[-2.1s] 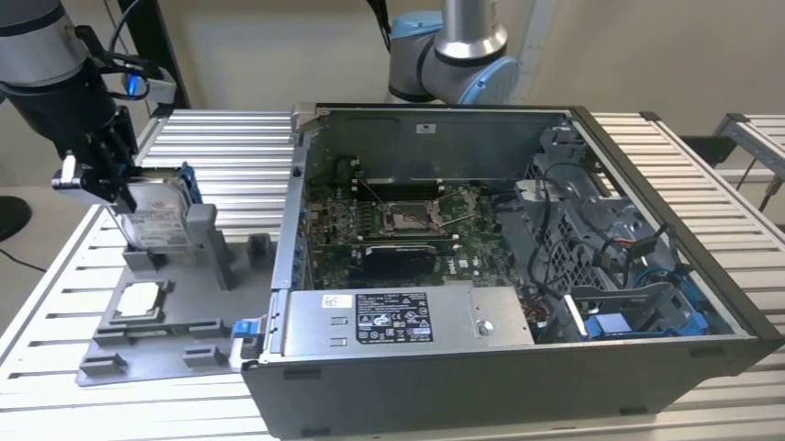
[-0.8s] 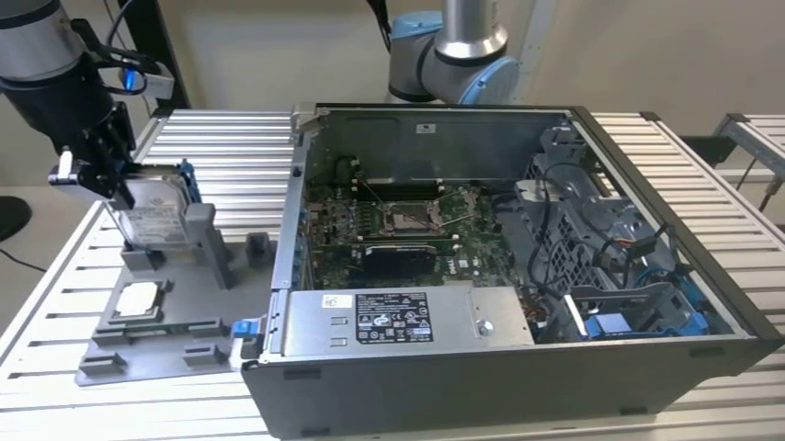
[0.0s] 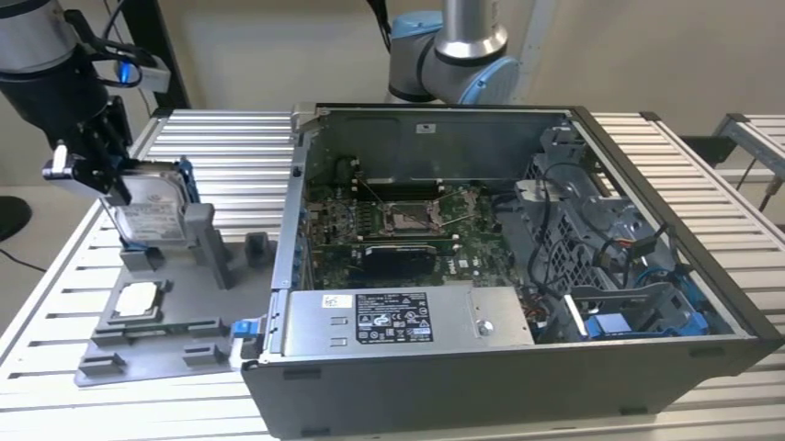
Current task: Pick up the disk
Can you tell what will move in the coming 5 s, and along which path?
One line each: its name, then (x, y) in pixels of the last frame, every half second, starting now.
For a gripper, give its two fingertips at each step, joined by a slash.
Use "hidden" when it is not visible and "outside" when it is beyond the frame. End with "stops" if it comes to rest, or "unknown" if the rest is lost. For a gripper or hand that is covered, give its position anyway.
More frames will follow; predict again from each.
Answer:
hard disk in blue caddy: (156, 206) (153, 200) (151, 193) (147, 182) (143, 171) (139, 162) (136, 153) (133, 141) (129, 129) (124, 115) (117, 100)
gripper: (128, 196)/(128, 196) (126, 191)/(126, 191) (123, 181)/(123, 181) (118, 170)/(118, 170) (113, 158)/(113, 158) (109, 147)/(109, 147) (107, 138)/(107, 138) (105, 128)/(105, 128) (99, 115)/(99, 115) (92, 98)/(92, 98) (82, 78)/(82, 78)

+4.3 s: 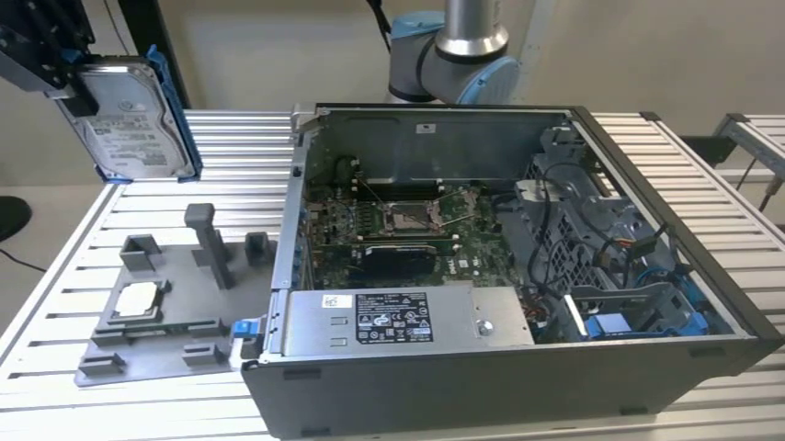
hard disk in blue caddy: (126, 121) (120, 106) (113, 90) (107, 75) (104, 69) (117, 68) (131, 67) (145, 67) (159, 67) (174, 66) (189, 65)
gripper: (95, 106)/(95, 106) (86, 87)/(86, 87) (75, 65)/(75, 65) (63, 43)/(63, 43) (65, 42)/(65, 42) (83, 42)/(83, 42) (100, 42)/(100, 42) (116, 42)/(116, 42) (131, 41)/(131, 41) (147, 41)/(147, 41) (164, 40)/(164, 40)

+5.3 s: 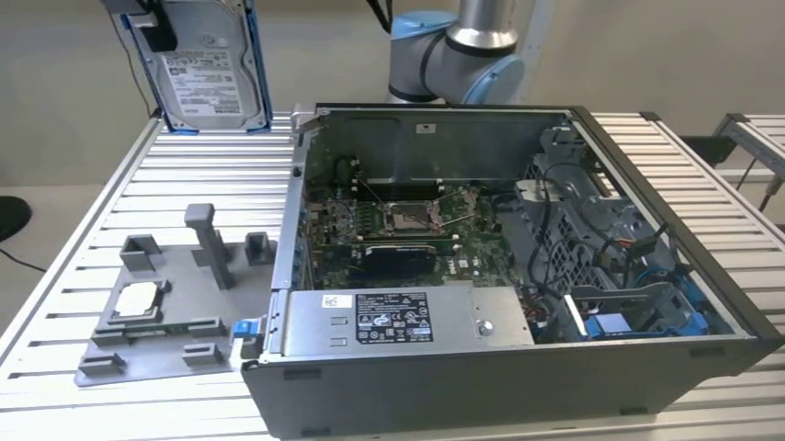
hard disk in blue caddy: (200, 65) (224, 65) (245, 65) (265, 65) (276, 66) (287, 69) (299, 73) (318, 75) (337, 77) (355, 79) (374, 81)
gripper: (177, 40)/(177, 40) (202, 40)/(202, 40) (226, 40)/(226, 40) (245, 40)/(245, 40) (257, 42)/(257, 42) (267, 46)/(267, 46) (278, 50)/(278, 50) (291, 54)/(291, 54) (308, 57)/(308, 57) (331, 59)/(331, 59) (355, 60)/(355, 60)

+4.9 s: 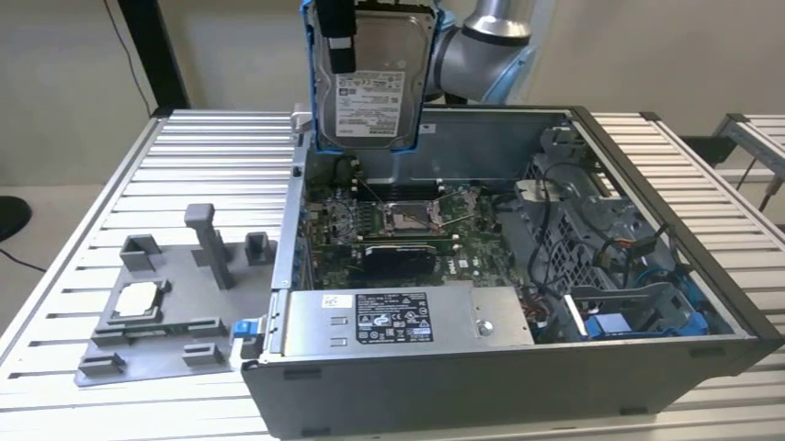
hard disk in blue caddy: (370, 81) (389, 82) (411, 82) (437, 83) (462, 85) (485, 88) (500, 93) (509, 98) (520, 104) (532, 111) (546, 117)
gripper: (350, 59)/(350, 59) (375, 60)/(375, 60) (399, 60)/(399, 60) (423, 60)/(423, 60) (446, 62)/(446, 62) (472, 66)/(472, 66) (485, 70)/(485, 70) (493, 76)/(493, 76) (504, 82)/(504, 82) (517, 88)/(517, 88) (531, 94)/(531, 94)

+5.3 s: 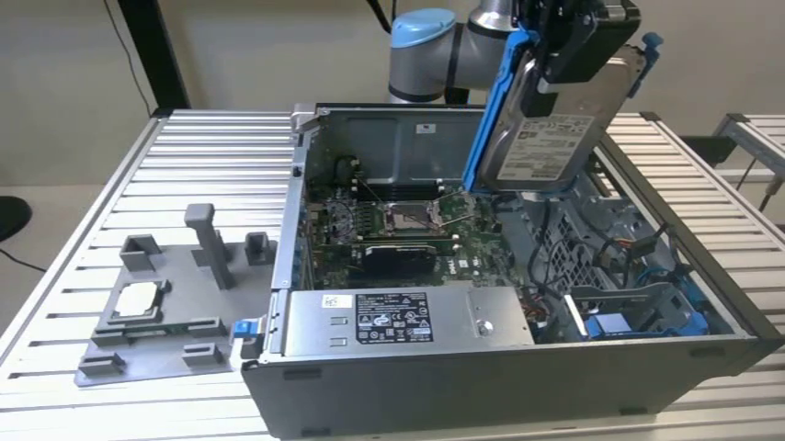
hard disk in blue caddy: (554, 121) (565, 127) (578, 134) (592, 142) (602, 148) (612, 154) (621, 158) (632, 163) (644, 168) (659, 173) (675, 178)
gripper: (540, 98)/(540, 98) (552, 105)/(552, 105) (564, 113)/(564, 113) (578, 120)/(578, 120) (589, 129)/(589, 129) (596, 134)/(596, 134) (603, 137)/(603, 137) (609, 142)/(609, 142) (622, 147)/(622, 147) (639, 149)/(639, 149) (661, 153)/(661, 153)

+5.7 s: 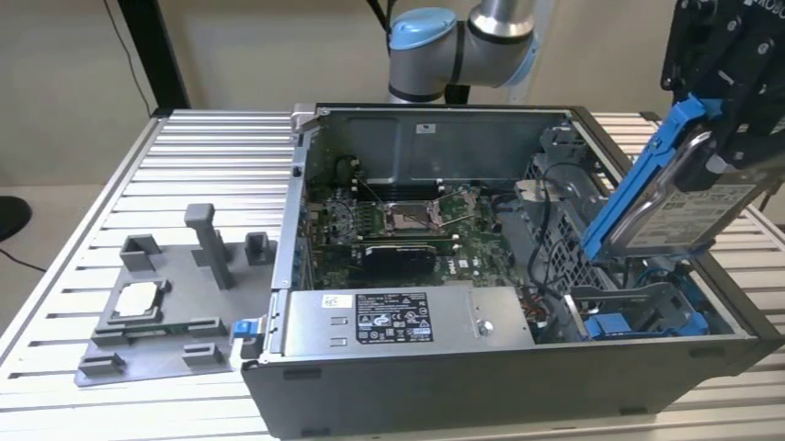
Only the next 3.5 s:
hard disk in blue caddy: (698, 185) (707, 197) (707, 208) (703, 218) (701, 222) (700, 226) (698, 230) (697, 234)
gripper: (690, 164)/(690, 164) (703, 176)/(703, 176) (698, 187)/(698, 187) (696, 195)/(696, 195) (696, 200)/(696, 200) (694, 208)/(694, 208) stops

